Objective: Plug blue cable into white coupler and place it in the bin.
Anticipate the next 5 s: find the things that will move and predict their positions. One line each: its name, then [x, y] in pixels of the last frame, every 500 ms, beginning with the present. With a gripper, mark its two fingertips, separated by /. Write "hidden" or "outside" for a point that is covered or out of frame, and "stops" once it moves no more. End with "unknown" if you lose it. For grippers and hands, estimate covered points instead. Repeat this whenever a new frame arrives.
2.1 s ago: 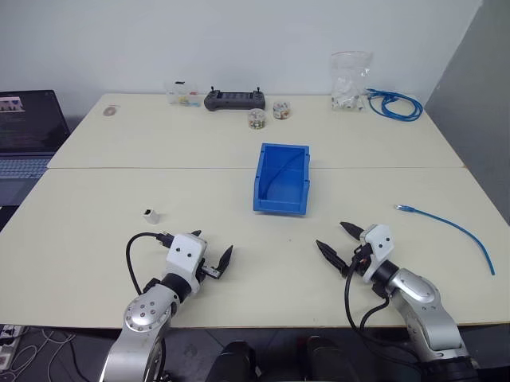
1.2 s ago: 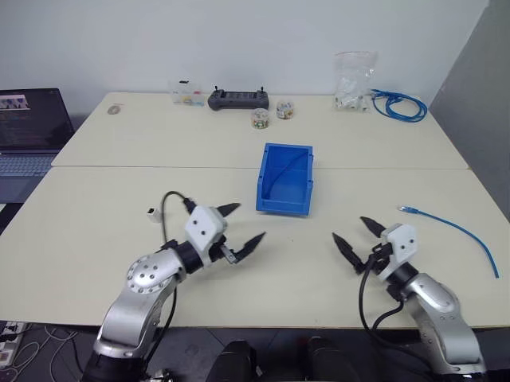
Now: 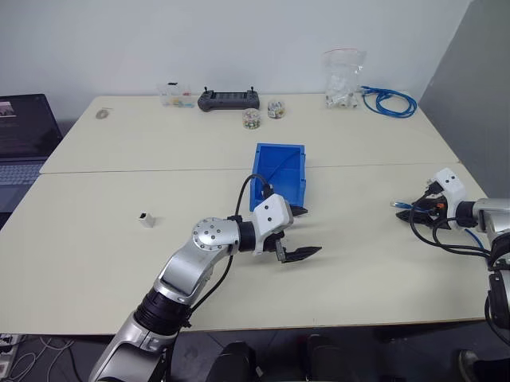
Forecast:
short blue ethernet cable: [457, 228] [446, 236] [368, 241] [302, 253] [298, 252] [299, 252] [299, 252] [299, 252] [303, 248] [324, 228] [345, 207]
left gripper: [308, 211]/[323, 247] [304, 210]/[317, 247] [224, 241]/[238, 274] [195, 248]/[207, 282] [215, 244]/[221, 281] [226, 241]/[233, 279] [234, 244]/[239, 271] [242, 248]/[244, 263] [250, 249]/[250, 255] [262, 242]/[263, 248] [275, 235]/[277, 240]
right gripper: [410, 204]/[395, 214] [398, 215]/[395, 220] [322, 240]/[319, 245] [255, 255]/[253, 263] [251, 247]/[252, 265] [278, 230]/[280, 264] [286, 239]/[284, 273] [293, 248]/[288, 283] [299, 254]/[291, 288] [302, 249]/[292, 280] [304, 244]/[292, 271]

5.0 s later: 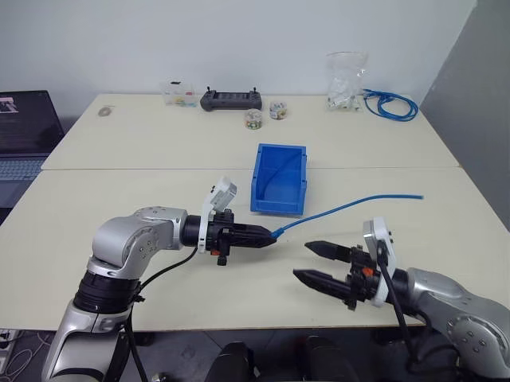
short blue ethernet cable: [345, 207] [353, 194] [354, 191] [356, 185] [358, 187] [357, 182] [353, 184] [352, 181] [356, 179] stops
left gripper: [275, 235]/[277, 240] [278, 233]/[279, 238] [279, 234]/[280, 239] [279, 236]/[280, 241] [274, 237]/[278, 246] [242, 247]/[258, 265] [189, 240]/[221, 249] [148, 221]/[185, 220] [147, 225]/[178, 211] [145, 224]/[170, 209] [147, 221]/[162, 210]
right gripper: [304, 244]/[292, 271] [286, 222]/[276, 237] [279, 222]/[273, 231] [277, 227]/[274, 232] [280, 225]/[277, 231] [284, 214]/[280, 219] [287, 213]/[284, 218] [291, 212]/[287, 217] [296, 210]/[292, 216] stops

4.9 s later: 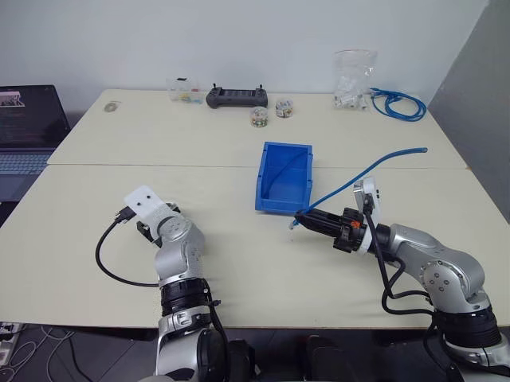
short blue ethernet cable: [357, 177] [357, 180] [357, 192] [345, 205] [316, 211] [297, 223] [291, 229] [288, 233] [289, 236] [287, 237] [310, 197]
small white coupler: hidden hidden hidden [256, 253] [265, 260] [265, 261] [263, 262] [260, 263] [259, 264] [260, 259] [269, 226]
left gripper: [147, 221]/[163, 209] [157, 216]/[168, 212] [202, 221]/[212, 230] [257, 245]/[264, 264] [266, 253]/[270, 273] [265, 253]/[269, 274] [263, 254]/[267, 274] [261, 256]/[265, 276] [260, 256]/[264, 276] [257, 251]/[262, 272] [246, 221]/[255, 249]
right gripper: [298, 210]/[294, 216] [300, 211]/[296, 216] [304, 219]/[300, 224] [296, 228]/[292, 234] [275, 235]/[271, 242] [264, 245]/[261, 251] [262, 248]/[259, 254] [257, 251]/[256, 257] [256, 252]/[256, 258] [259, 248]/[258, 254] [273, 213]/[271, 219]

